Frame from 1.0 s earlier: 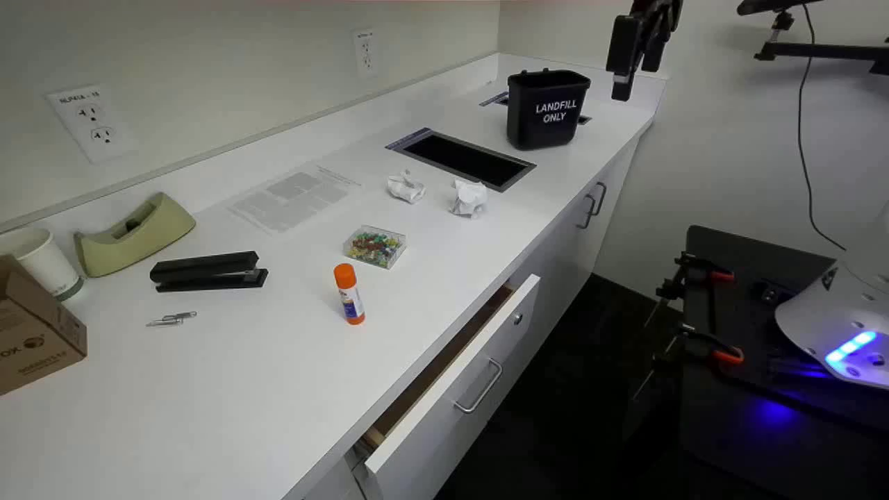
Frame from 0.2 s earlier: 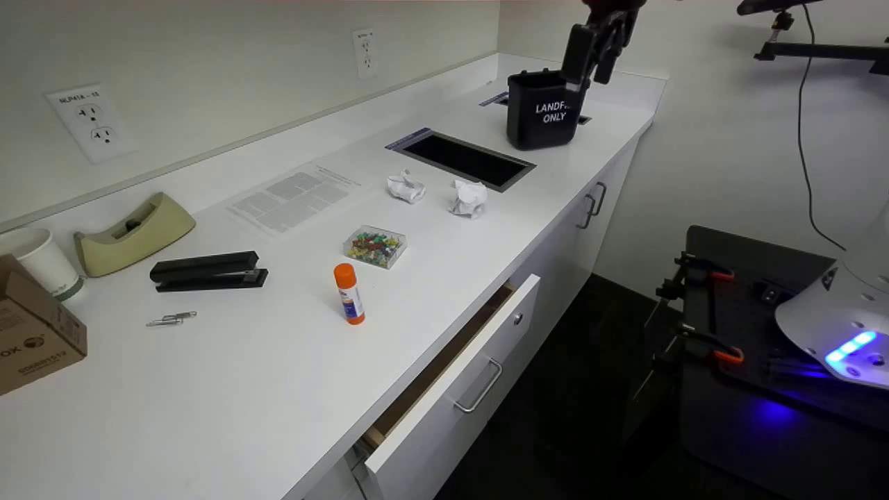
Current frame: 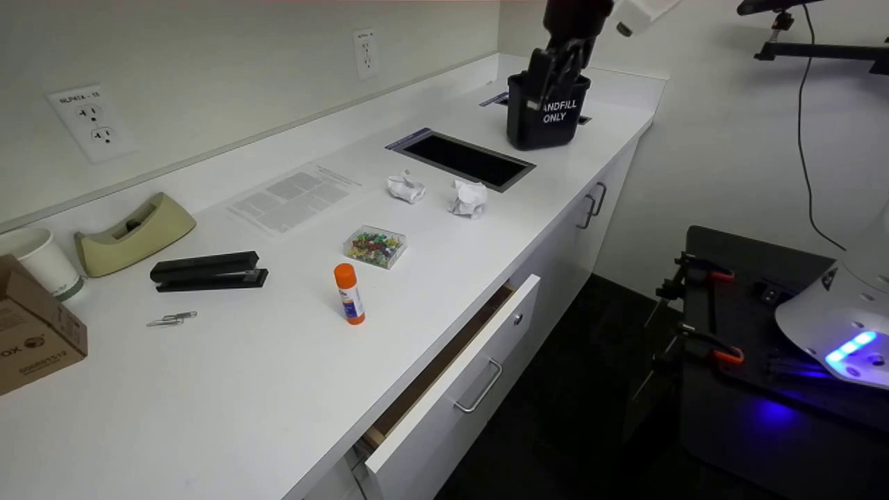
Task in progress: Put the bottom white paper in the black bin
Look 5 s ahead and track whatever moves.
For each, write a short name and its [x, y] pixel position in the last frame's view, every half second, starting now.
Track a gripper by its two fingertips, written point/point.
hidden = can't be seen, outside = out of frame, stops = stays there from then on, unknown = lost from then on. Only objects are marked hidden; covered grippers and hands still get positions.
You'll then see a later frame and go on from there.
crumpled white paper: [469, 199] [469, 199] [469, 199] [470, 198] [472, 196] [467, 196] [465, 196] [485, 147] [505, 115] [524, 88] [542, 71]
gripper: [559, 100]/[532, 121] [508, 149]/[484, 171] [489, 168]/[466, 190] [491, 169]/[467, 191] [483, 182]/[465, 202] [473, 193]/[466, 201] [472, 193]/[466, 199] [489, 147]/[480, 151] [510, 120]/[500, 124] [522, 83]/[511, 85] [549, 60]/[538, 60]

